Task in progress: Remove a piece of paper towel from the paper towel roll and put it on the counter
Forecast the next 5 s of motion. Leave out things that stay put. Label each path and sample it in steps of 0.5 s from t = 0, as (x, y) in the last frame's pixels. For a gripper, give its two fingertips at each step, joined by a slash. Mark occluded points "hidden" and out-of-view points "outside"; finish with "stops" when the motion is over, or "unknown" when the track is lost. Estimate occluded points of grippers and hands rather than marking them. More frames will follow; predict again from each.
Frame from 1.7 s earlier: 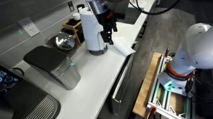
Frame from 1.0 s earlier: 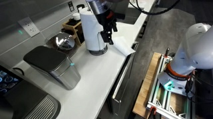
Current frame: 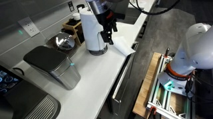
white paper towel sheet: (122, 46) (122, 46) (122, 46) (122, 46) (122, 46) (122, 46) (122, 46) (122, 46) (123, 47) (125, 46) (128, 44)
gripper: (116, 31)/(112, 43) (114, 31)/(113, 41) (113, 31)/(114, 39) (112, 30)/(114, 39) (117, 31)/(119, 39) (118, 32)/(120, 40) (116, 34)/(117, 42) (114, 35)/(115, 42) (115, 40)/(116, 45) (118, 42)/(118, 43) (120, 42)/(120, 42)

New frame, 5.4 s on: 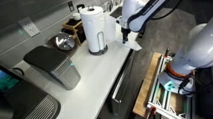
white paper towel sheet: (129, 43) (134, 44) (137, 43) (137, 42) (137, 42) (137, 41) (138, 40) (139, 39) (138, 39) (137, 40) (133, 41)
gripper: (124, 42)/(124, 43) (129, 42)/(129, 43) (136, 41)/(136, 41) (140, 40)/(140, 41) (134, 37)/(135, 41) (128, 35)/(129, 43) (129, 40)/(129, 43) (132, 41)/(132, 41) (140, 41)/(140, 41) (137, 37)/(137, 40) (130, 34)/(129, 42)

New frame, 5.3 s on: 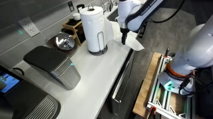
white paper towel sheet: (130, 42) (130, 42) (129, 40) (129, 38) (131, 37) (138, 35) (142, 34) (136, 32) (130, 30) (126, 32) (126, 33)
gripper: (126, 37)/(124, 44) (121, 37)/(120, 44) (120, 39)/(119, 43) (120, 41)/(120, 42) (125, 40)/(125, 41) (133, 37)/(133, 38) (136, 35)/(136, 36) (130, 26)/(130, 27) (123, 23)/(123, 23) (120, 23)/(119, 23) (118, 21)/(117, 27)

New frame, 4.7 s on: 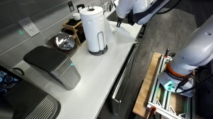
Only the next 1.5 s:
gripper: (119, 23)/(118, 26) (118, 19)/(115, 27) (120, 11)/(116, 21) (126, 5)/(121, 14)

